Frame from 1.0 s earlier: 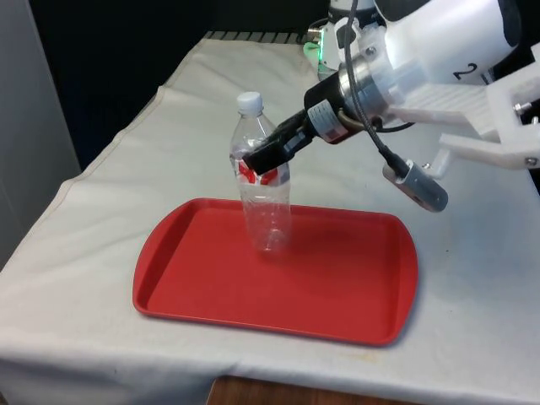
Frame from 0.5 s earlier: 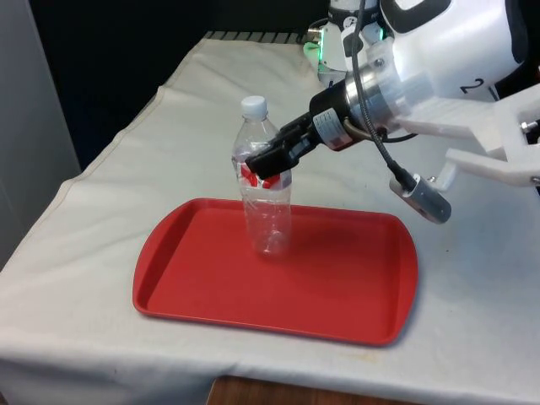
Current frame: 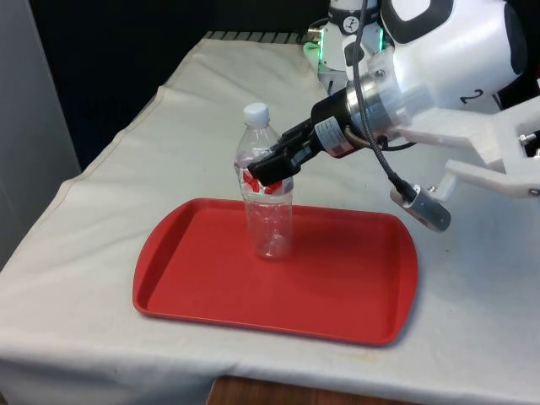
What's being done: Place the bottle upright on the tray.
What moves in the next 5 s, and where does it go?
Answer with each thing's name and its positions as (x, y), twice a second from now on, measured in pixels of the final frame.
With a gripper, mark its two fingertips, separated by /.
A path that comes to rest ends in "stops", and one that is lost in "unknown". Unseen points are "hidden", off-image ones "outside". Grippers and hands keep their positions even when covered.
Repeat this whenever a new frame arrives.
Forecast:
black robot gripper: (253, 173)/(262, 158) (254, 175)/(263, 159) (253, 174)/(262, 159) (246, 181)/(259, 154) (246, 179)/(259, 151) (246, 159)/(257, 134) (246, 136)/(256, 116) (245, 112)/(256, 98) (245, 95)/(257, 83) (248, 87)/(260, 76) (251, 78)/(263, 69)

